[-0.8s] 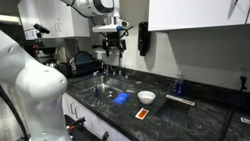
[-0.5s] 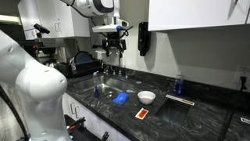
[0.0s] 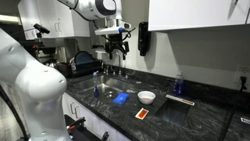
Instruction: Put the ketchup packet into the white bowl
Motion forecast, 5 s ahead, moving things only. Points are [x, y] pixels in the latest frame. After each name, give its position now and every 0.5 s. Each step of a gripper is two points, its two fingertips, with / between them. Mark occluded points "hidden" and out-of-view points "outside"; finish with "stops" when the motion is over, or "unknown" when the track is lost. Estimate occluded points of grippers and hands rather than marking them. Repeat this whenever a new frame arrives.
gripper: [125, 60]/[112, 59] [136, 72]/[123, 71] [137, 81]/[124, 79] [139, 88]/[125, 85] [140, 86]/[127, 84] [139, 90]/[127, 86] [142, 95]/[130, 91] [145, 103]/[132, 100] [150, 110]/[136, 106] [150, 114]/[136, 110] [147, 114]/[137, 111]

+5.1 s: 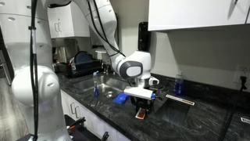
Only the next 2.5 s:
ketchup packet: [141, 113] [140, 112] [143, 106] [145, 94] [146, 92] [147, 96]
gripper: [146, 113]/[138, 111] [143, 112]/[142, 111] [145, 106]/[145, 106] [147, 94]/[146, 94] [147, 91]/[147, 91] [152, 94]/[148, 93]

